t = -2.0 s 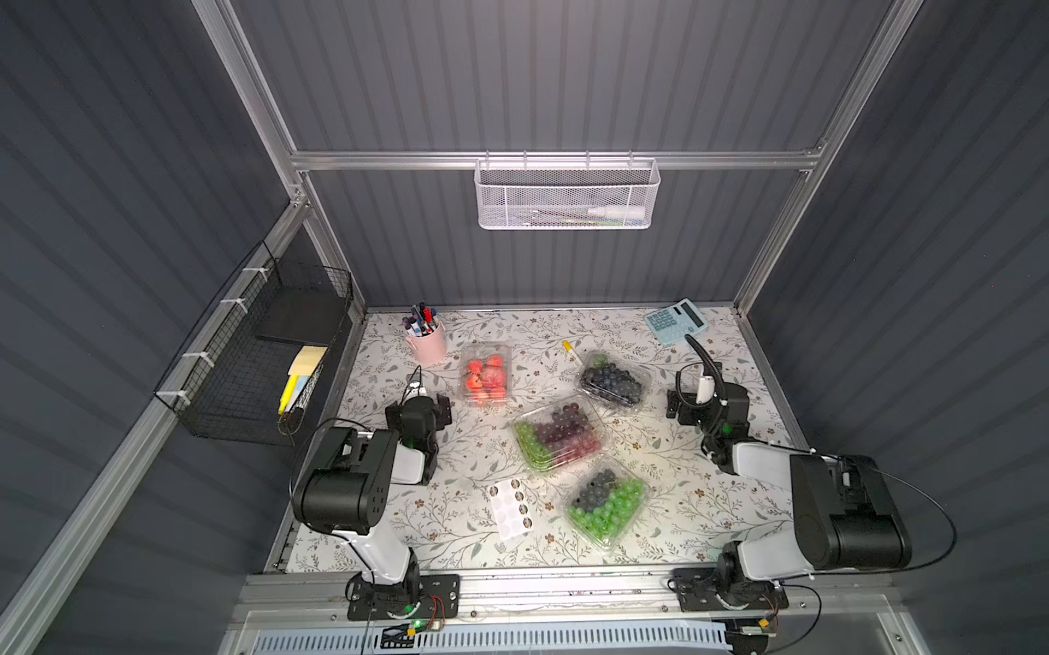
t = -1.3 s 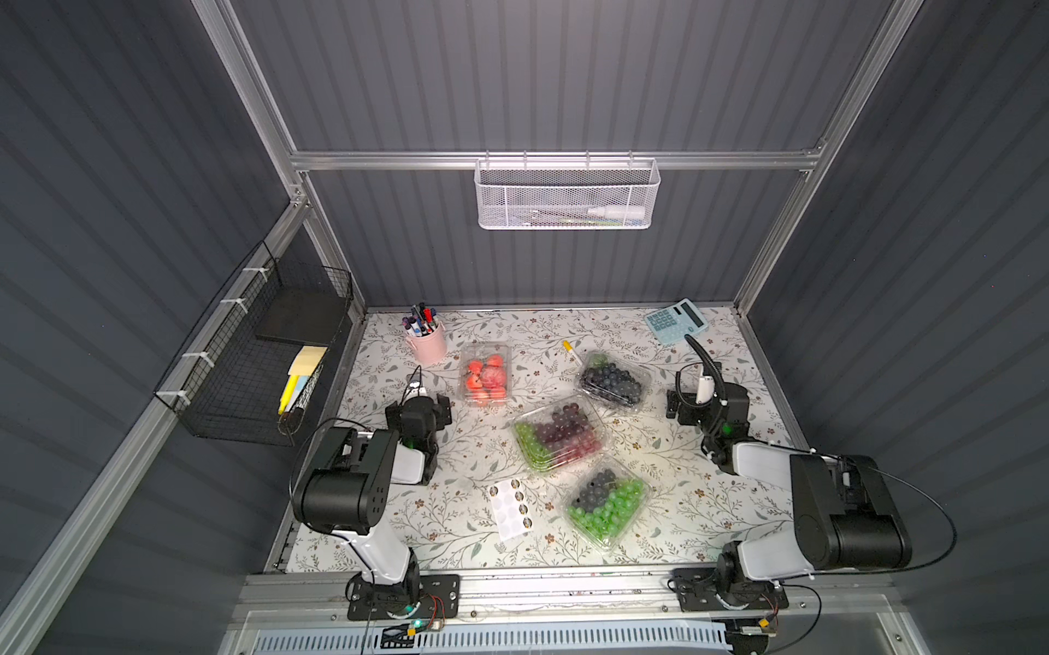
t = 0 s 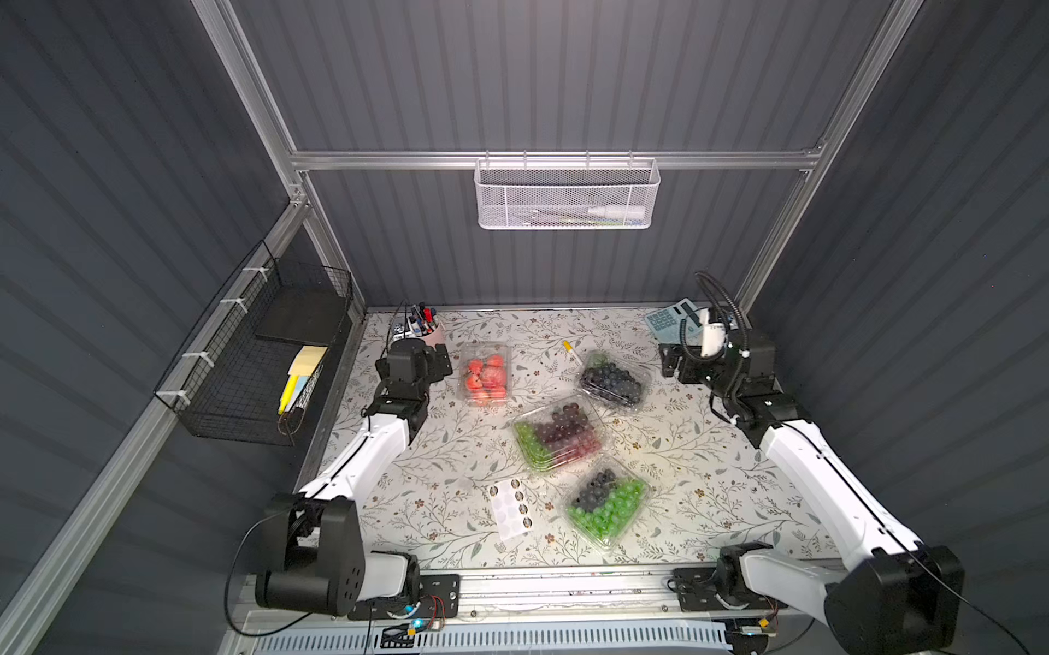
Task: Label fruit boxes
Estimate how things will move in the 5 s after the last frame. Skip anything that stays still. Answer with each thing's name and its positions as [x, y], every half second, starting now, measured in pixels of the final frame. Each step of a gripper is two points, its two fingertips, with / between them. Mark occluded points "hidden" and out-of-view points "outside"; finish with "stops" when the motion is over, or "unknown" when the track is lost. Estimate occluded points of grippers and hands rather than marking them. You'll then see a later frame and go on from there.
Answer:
white sticker sheet: [510, 508] [510, 508] [510, 508] [510, 508] [510, 508] [510, 508] hidden hidden hidden [507, 455] [507, 445]
robot's left gripper: [397, 357]/[438, 348] [423, 410]/[462, 399] [417, 438]/[453, 421] [413, 443]/[447, 423] [410, 444]/[445, 424] [409, 445]/[444, 425] [408, 444]/[442, 426] [430, 430]/[453, 417] [459, 406]/[474, 401] [481, 408]/[494, 411] [489, 405]/[498, 409]
robot's right gripper: [660, 348]/[699, 348] [567, 432]/[605, 419] [493, 510]/[530, 497] [494, 528]/[531, 513] [501, 530]/[536, 511] [496, 528]/[523, 512] [507, 519]/[520, 512] [510, 504]/[520, 498] [497, 474]/[506, 467] [497, 446]/[507, 440] [499, 439]/[508, 433]

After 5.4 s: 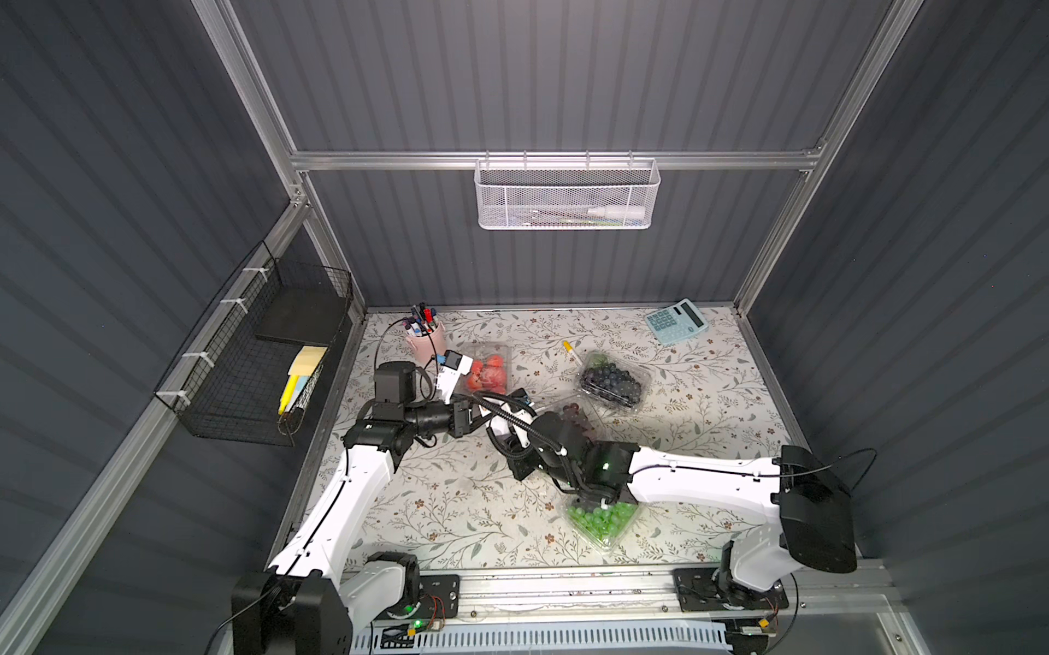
white sticker sheet: [508, 437] [515, 437] [522, 436] [523, 437] [524, 441] [526, 444] [527, 443] [528, 441] [529, 440] [525, 427] [522, 419]
robot's left gripper: [497, 407]/[500, 408] [503, 409]/[503, 409] [519, 426]/[519, 426] [521, 430]/[521, 430] [521, 431]/[521, 431] [524, 432]/[524, 432] [532, 438]/[532, 438] [532, 429]/[532, 429] [534, 430]/[534, 430] [528, 409]/[528, 409] [526, 403]/[526, 403]
robot's right gripper: [495, 439]/[505, 431] [532, 436]/[548, 413] [543, 444]/[547, 416] [537, 449]/[535, 429] [539, 437]/[539, 437] [540, 435]/[540, 435] [538, 434]/[538, 434] [544, 434]/[544, 434] [544, 433]/[544, 433] [563, 420]/[569, 403] [549, 420]/[556, 404]

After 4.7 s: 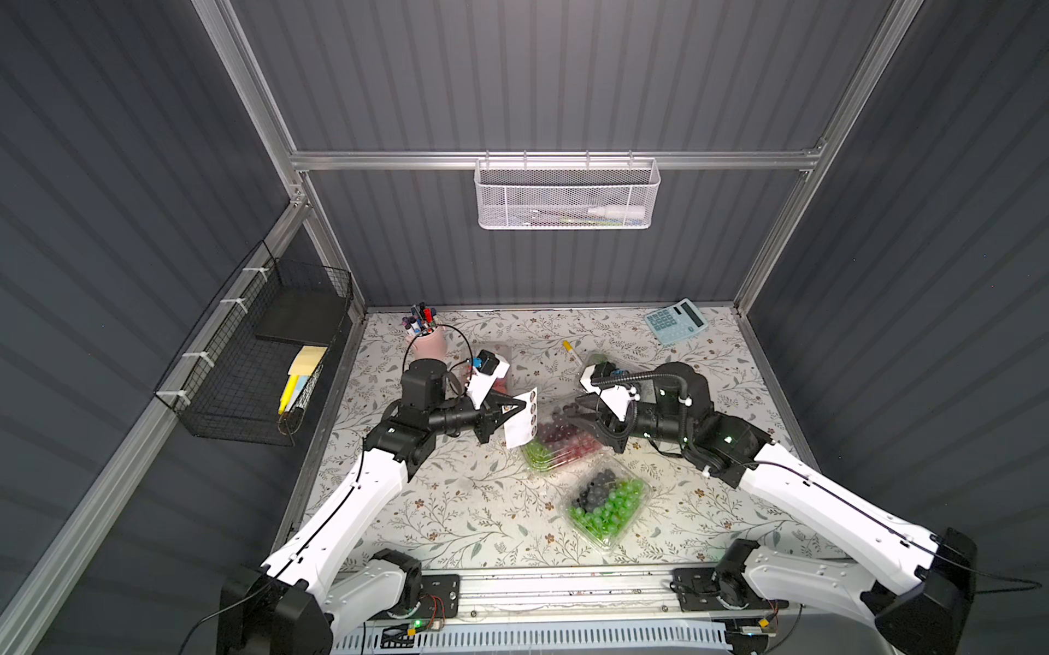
robot's right gripper: [568, 418]/[575, 402] [538, 416]/[547, 400] [531, 410]/[539, 398] [536, 401]/[540, 396] [543, 397]/[543, 397] [538, 410]/[545, 400] [534, 409]/[540, 402] [535, 403]/[539, 398] [538, 399]/[538, 399] [544, 394]/[544, 394] [538, 406]/[546, 396]

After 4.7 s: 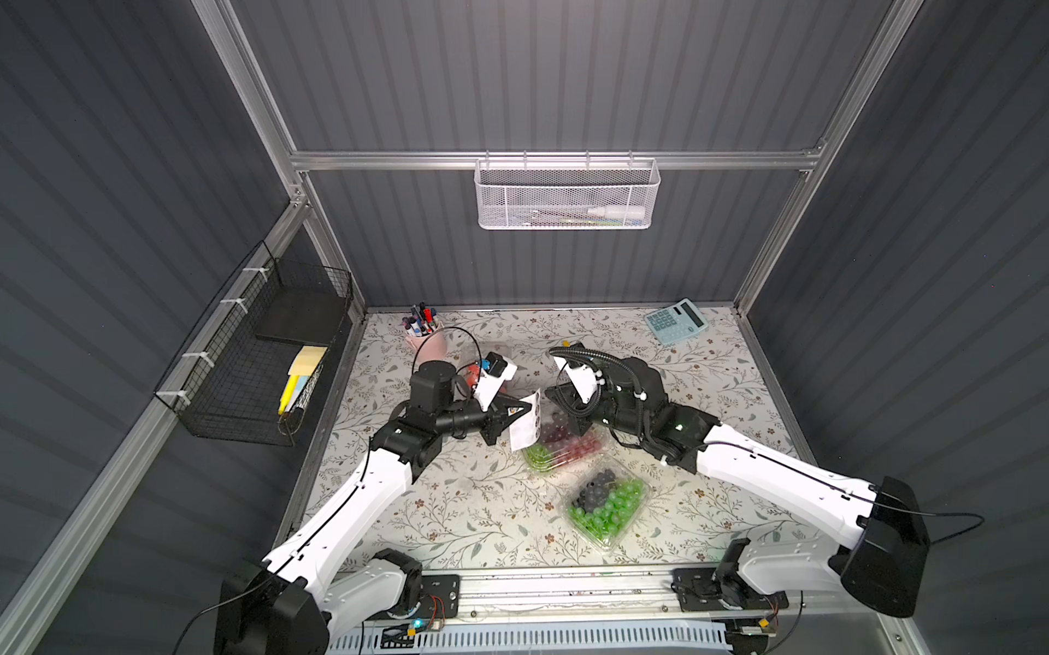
robot's right gripper: [547, 392]/[547, 392] [536, 409]/[544, 399] [537, 403]/[542, 398] [537, 401]/[540, 397] [541, 397]/[541, 397] [547, 393]/[547, 393] [553, 394]/[553, 394] [548, 401]/[551, 397] [534, 411]/[542, 402] [533, 401]/[538, 397] [537, 396]/[537, 396]

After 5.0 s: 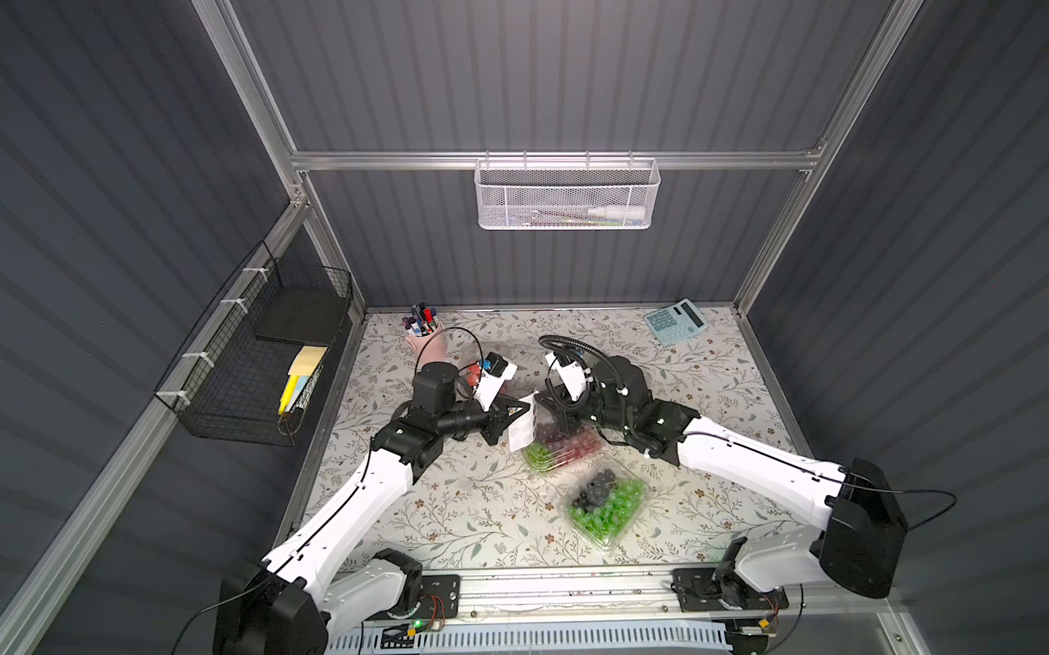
white sticker sheet: [521, 422] [518, 425] [515, 427] [516, 431] [516, 434] [504, 442] [499, 461] [495, 475] [494, 481] stops
robot's left gripper: [529, 406]/[529, 406] [525, 406]/[525, 406] [523, 408]/[523, 408] [521, 412]/[521, 412] [521, 412]/[521, 412] [512, 417]/[512, 417] [499, 439]/[499, 439] [490, 457]/[498, 456] [470, 446]/[488, 445] [506, 411]/[516, 420] [540, 413]/[542, 431]
robot's right gripper: [537, 396]/[537, 396] [554, 394]/[554, 394] [605, 378]/[605, 378] [618, 383]/[623, 382] [618, 384]/[625, 382] [607, 383]/[613, 382] [583, 391]/[586, 388] [581, 409]/[582, 402] [586, 421]/[587, 411] [587, 432]/[586, 421] [575, 443]/[572, 428]

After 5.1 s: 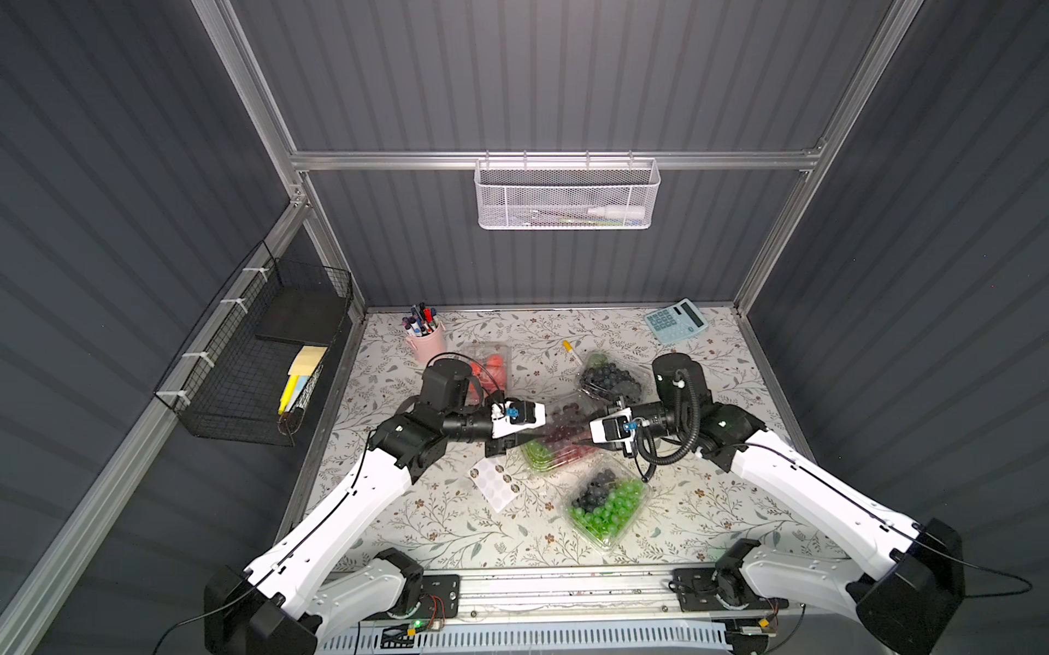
robot's left gripper: [546, 416]/[547, 434] [562, 428]/[561, 444] [563, 429]/[563, 437] [564, 434]/[564, 439] [565, 436]/[565, 436] [558, 420]/[558, 420] [525, 387]/[525, 387] [487, 377]/[487, 377] [474, 373]/[474, 373] [477, 379]/[477, 380] [479, 379]/[488, 386]
robot's right gripper: [573, 442]/[570, 427] [567, 438]/[564, 422] [567, 439]/[564, 424] [565, 439]/[562, 424] [567, 443]/[563, 426] [575, 436]/[573, 410] [586, 397]/[597, 382] [598, 400]/[610, 390] [602, 409]/[614, 401] stops

